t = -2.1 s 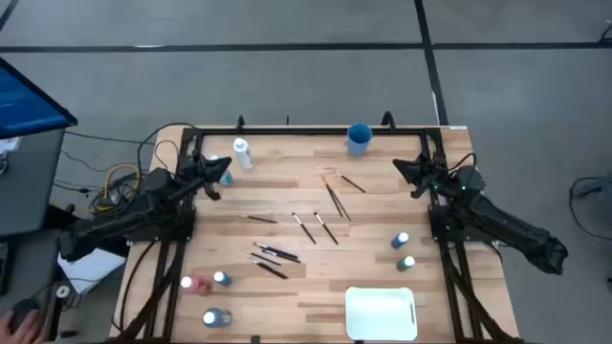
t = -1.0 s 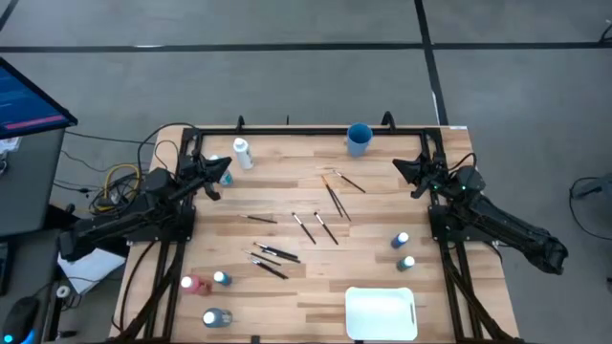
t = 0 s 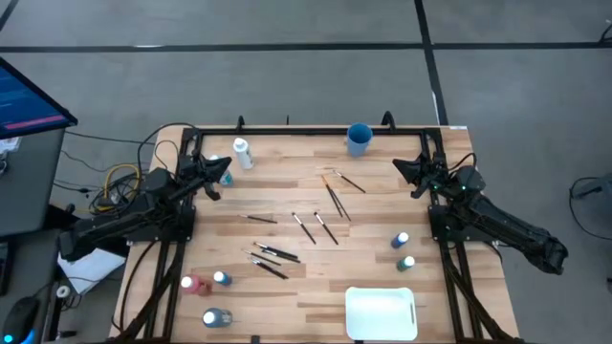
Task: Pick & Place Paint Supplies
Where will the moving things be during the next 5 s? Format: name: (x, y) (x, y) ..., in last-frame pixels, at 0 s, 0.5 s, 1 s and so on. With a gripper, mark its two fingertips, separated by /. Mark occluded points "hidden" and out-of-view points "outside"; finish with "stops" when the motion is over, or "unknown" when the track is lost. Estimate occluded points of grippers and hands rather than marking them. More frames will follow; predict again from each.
robot's left gripper: (232, 158)/(232, 159) (231, 158)/(231, 158) (216, 143)/(216, 143) (229, 127)/(228, 137) (227, 145)/(235, 156) (198, 165)/(210, 172) (204, 179)/(215, 187) (208, 182)/(221, 186) (226, 185)/(236, 191) (217, 185)/(228, 192) (216, 184)/(229, 188)

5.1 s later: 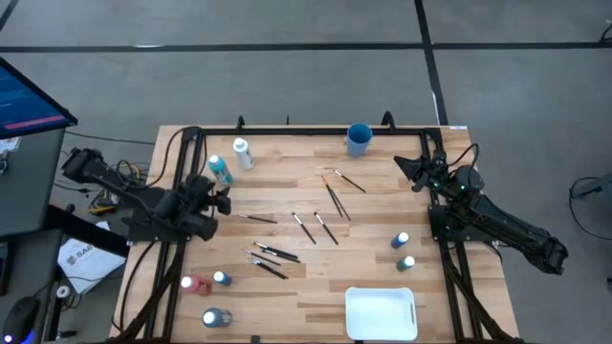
turquoise paint bottle: (221, 171) (221, 171) (221, 171) (221, 171) (221, 171) (221, 171) (221, 171) (221, 171) (222, 171) (224, 172) (239, 179)
robot's left gripper: (216, 183)/(229, 187) (215, 190)/(229, 195) (211, 175)/(227, 181) (207, 173)/(223, 176) (206, 172)/(224, 174) (209, 171)/(227, 173) (212, 169)/(230, 172) (212, 167)/(230, 169) (213, 166)/(229, 167) (216, 167)/(227, 168) (239, 175)/(248, 180)

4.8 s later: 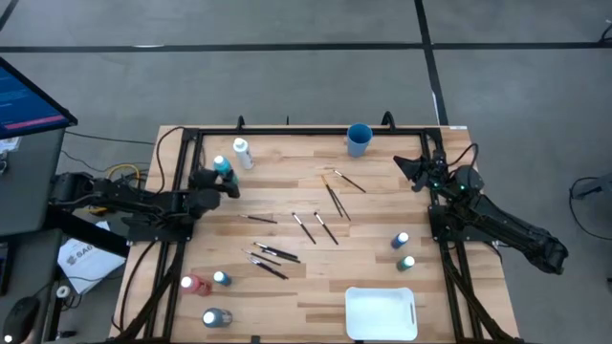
turquoise paint bottle: (226, 172) (249, 181) (262, 182) stops
robot's left gripper: (225, 169)/(235, 172) (253, 182)/(260, 188) (264, 176)/(269, 185) (265, 174)/(270, 183) (267, 175)/(272, 185) stops
robot's right gripper: (394, 157)/(394, 157) (399, 152)/(399, 151) (380, 139)/(382, 134) (333, 143)/(336, 131) (285, 164)/(283, 149) (268, 177)/(265, 162) (266, 176)/(263, 161) (261, 181)/(257, 167) (261, 180)/(257, 166) (259, 181)/(254, 167) (257, 181)/(254, 171)

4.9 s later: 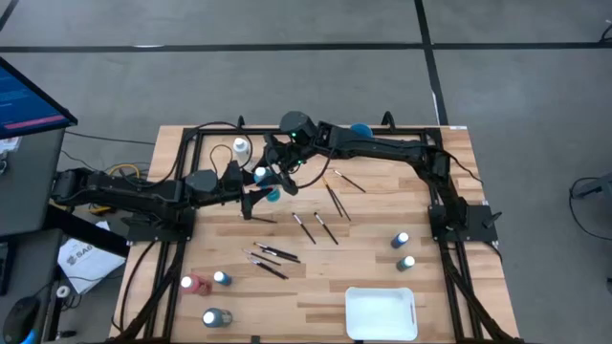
turquoise paint bottle: (267, 184) (266, 182) (266, 179) (298, 162) (364, 198) (379, 245) (393, 291) (391, 294) (380, 294) (369, 300) (361, 299)
robot's left gripper: (269, 177)/(273, 188) (269, 177)/(273, 188) (268, 175)/(273, 189) (264, 171)/(269, 186) (257, 165)/(261, 181) (257, 164)/(261, 180) (254, 159)/(260, 174) stops
robot's right gripper: (257, 183)/(253, 171) (256, 180)/(254, 173) (256, 171)/(254, 165) (295, 155)/(291, 147) (357, 195)/(353, 186) (372, 249)/(372, 239) (388, 282)/(389, 273) (388, 287)/(389, 279) (375, 291)/(377, 282) (362, 294)/(364, 285) (353, 296)/(356, 287)

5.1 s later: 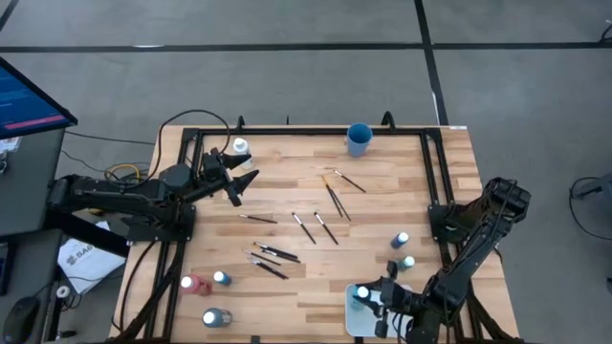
robot's left gripper: (252, 155)/(259, 170) (252, 155)/(259, 170) (251, 155)/(259, 169) (251, 153)/(258, 168) (237, 137)/(250, 151) (226, 143)/(243, 155) (228, 151)/(244, 161) (228, 152)/(243, 161) (236, 152)/(250, 160) (240, 151)/(254, 158) (249, 152)/(259, 157)
robot's right gripper: (354, 296)/(356, 287) (353, 293)/(355, 285) (351, 297)/(353, 287) (349, 304)/(353, 284) (354, 279)/(360, 259) (358, 233)/(366, 216) (352, 220)/(361, 204) (347, 214)/(357, 199) (346, 212)/(356, 197) stops

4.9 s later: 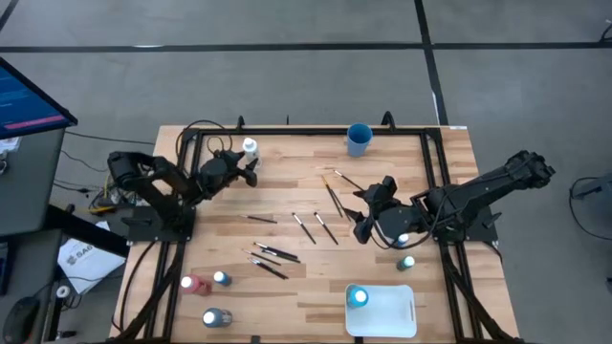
white paint bottle: (252, 154) (257, 155) (269, 165) (275, 172) (276, 173) (277, 173) (280, 175) stops
robot's left gripper: (248, 152)/(258, 158) (255, 155)/(261, 160) (267, 164)/(272, 171) (276, 172)/(279, 180) (276, 172)/(280, 180) (276, 172)/(280, 180) (278, 174)/(281, 182) stops
robot's right gripper: (344, 208)/(353, 194) (343, 208)/(352, 192) (322, 184)/(327, 166) (282, 175)/(284, 157) (267, 178)/(268, 160) (266, 171)/(267, 154) (270, 168)/(271, 152) (271, 173)/(271, 156) (273, 174)/(274, 159) (274, 172)/(275, 163) (274, 173)/(273, 165)

